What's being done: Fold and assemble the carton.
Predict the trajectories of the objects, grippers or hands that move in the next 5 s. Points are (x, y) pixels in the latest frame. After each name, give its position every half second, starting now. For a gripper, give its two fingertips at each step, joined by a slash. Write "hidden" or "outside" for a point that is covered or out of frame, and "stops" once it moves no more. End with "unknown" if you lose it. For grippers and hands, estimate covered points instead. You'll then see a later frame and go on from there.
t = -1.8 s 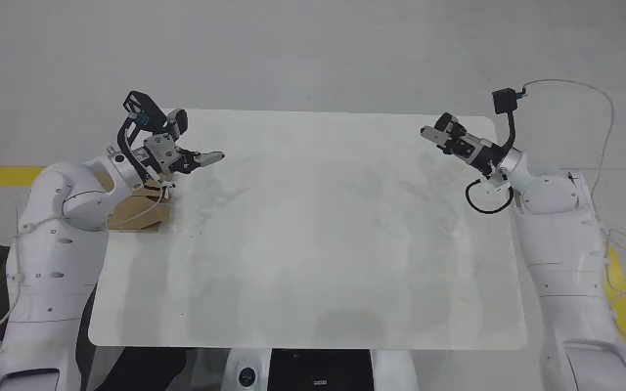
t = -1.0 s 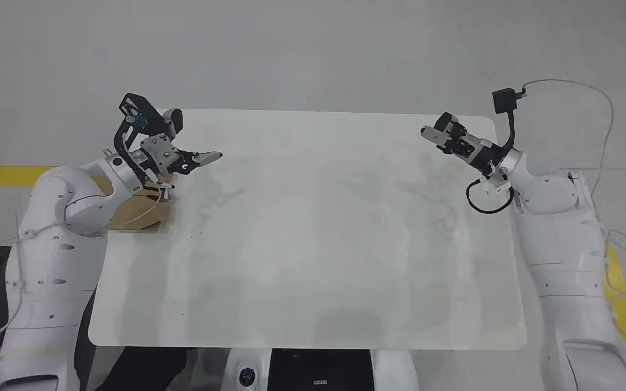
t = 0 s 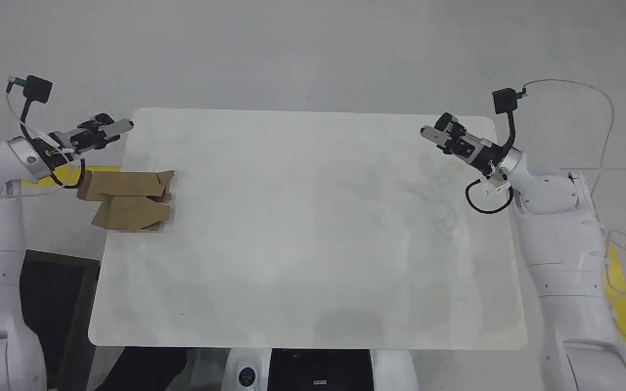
brown cardboard carton: (129, 199) (129, 199) (129, 199) (129, 199) (129, 199) (128, 189) (118, 151) (144, 126) (174, 96) (206, 88) (238, 115)
robot's left gripper: (114, 126)/(129, 124) (79, 140)/(94, 125) (49, 164)/(74, 139) (69, 196)/(93, 172) (88, 204)/(108, 182) (99, 182)/(99, 181) (81, 138)/(81, 138) (108, 111)/(108, 111) (126, 68)/(126, 68) (181, 55)/(181, 55) (211, 80)/(211, 79)

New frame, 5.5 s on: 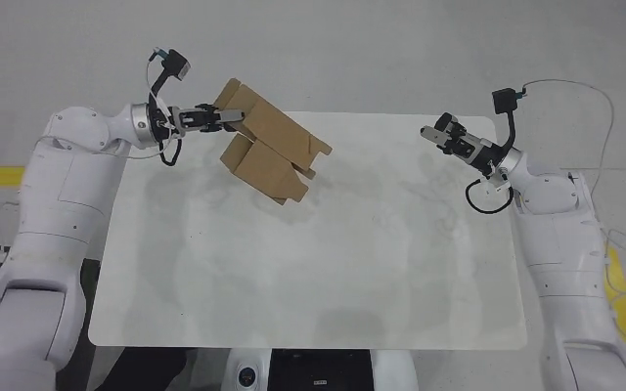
brown cardboard carton: (271, 143) (282, 162) (294, 181) (300, 195) (300, 202) (301, 196) (304, 182) (308, 167) (313, 147) (310, 139) (308, 139)
robot's left gripper: (243, 114)/(243, 114) (265, 140)/(265, 140) (277, 150)/(277, 150) (282, 161)/(282, 161) (284, 168)/(284, 168) (283, 169)/(283, 169) (279, 163)/(280, 163) (255, 144)/(252, 137) (271, 159)/(271, 156) (283, 173)/(286, 174) (294, 178)/(294, 178)
robot's right gripper: (423, 132)/(432, 121) (423, 132)/(432, 121) (393, 149)/(394, 137) (349, 162)/(347, 152) (314, 183)/(315, 173) (299, 186)/(299, 182) (296, 182)/(296, 182) (316, 149)/(316, 149) (326, 127)/(326, 127) (323, 122)/(323, 122) (321, 122)/(321, 122)

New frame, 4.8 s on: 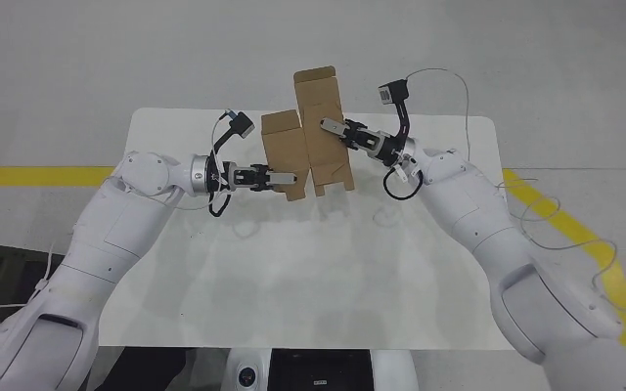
brown cardboard carton: (309, 139) (307, 139) (310, 163) (314, 192) (318, 200) (322, 194) (320, 170) (317, 147) (315, 144) (313, 141) (312, 139)
robot's left gripper: (291, 178)/(294, 178) (293, 176)/(293, 176) (282, 184)/(283, 184) (288, 223)/(288, 223) (290, 232)/(290, 232) (289, 229)/(290, 229) (270, 186)/(270, 178) (271, 170)/(266, 144) (270, 171)/(258, 142) (268, 167)/(251, 138) (270, 166)/(261, 140)
robot's right gripper: (321, 122)/(321, 122) (322, 121)/(322, 121) (347, 135)/(342, 125) (350, 171)/(345, 150) (345, 189)/(338, 173) (343, 176)/(343, 176) (362, 140)/(362, 140) (344, 129)/(344, 129) (345, 123)/(345, 123) (342, 124)/(342, 124) (339, 124)/(339, 123)

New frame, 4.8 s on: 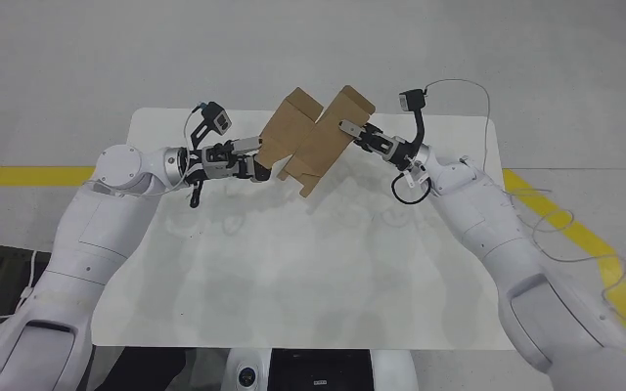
brown cardboard carton: (312, 139) (312, 140) (311, 140) (309, 151) (306, 169) (309, 186) (312, 189) (313, 198) (315, 209) (316, 218) (319, 222)
robot's left gripper: (269, 169)/(258, 140) (273, 160)/(271, 148) (275, 159)/(275, 157) (272, 157)/(272, 157) (276, 182)/(276, 181) (278, 184)/(278, 184) (288, 202)/(288, 202) (284, 206)/(284, 206) (284, 213)/(284, 214) (292, 230)/(292, 230) (293, 235)/(293, 235)
robot's right gripper: (340, 123)/(340, 123) (339, 125)/(339, 124) (339, 125)/(339, 124) (351, 122)/(351, 119) (357, 146)/(345, 127) (355, 147)/(343, 129) (355, 147)/(343, 129) (354, 150)/(342, 139) (373, 173)/(346, 175) (360, 196)/(335, 199) (357, 197)/(332, 201)

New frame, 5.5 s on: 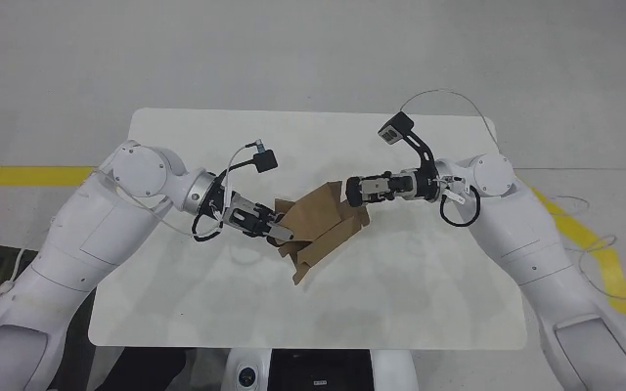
brown cardboard carton: (321, 226) (317, 220) (314, 215) (312, 207) (311, 197) (311, 186) (312, 177) (312, 175) (309, 175) (308, 176) (302, 177)
robot's left gripper: (293, 237)/(293, 237) (289, 231)/(289, 231) (285, 226)/(285, 226) (281, 224)/(281, 225) (265, 197)/(250, 191) (264, 184)/(241, 163) (263, 176)/(234, 145) (269, 175)/(245, 147) (272, 167)/(266, 156) (274, 166)/(273, 162) (273, 161)/(273, 161)
robot's right gripper: (363, 188)/(343, 193) (373, 190)/(366, 191) (361, 201)/(355, 203) (355, 202)/(355, 202) (356, 193)/(356, 194) (358, 184)/(358, 184) (359, 184)/(358, 184) (356, 181)/(356, 181) (354, 181)/(354, 181) (353, 181)/(353, 181) (366, 173)/(362, 171)

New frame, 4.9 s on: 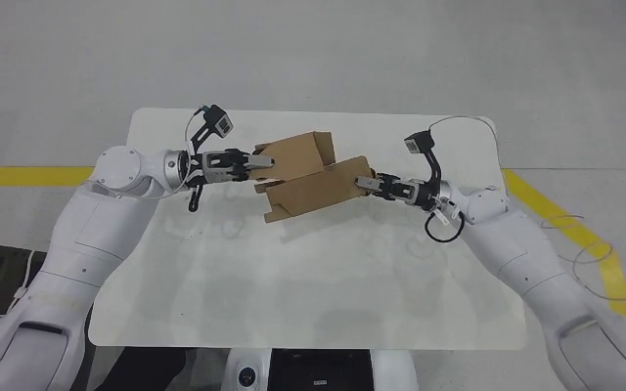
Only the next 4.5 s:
brown cardboard carton: (306, 176) (298, 193) (299, 207) (302, 212) (305, 212) (308, 212) (310, 211) (311, 208) (313, 206) (308, 205)
robot's left gripper: (274, 162)/(274, 162) (279, 179)/(279, 179) (283, 196)/(283, 196) (285, 200)/(285, 200) (286, 200)/(286, 200) (287, 201)/(287, 201) (287, 202)/(287, 202) (285, 204)/(277, 199) (282, 207)/(261, 196) (289, 212)/(270, 203)
robot's right gripper: (356, 180)/(355, 179) (375, 179)/(350, 169) (364, 197)/(333, 200) (352, 198)/(323, 205) (344, 191)/(317, 201) (318, 203)/(306, 207) (307, 205)/(306, 205) (306, 205)/(306, 205) (303, 204)/(303, 203) (296, 204)/(296, 204)

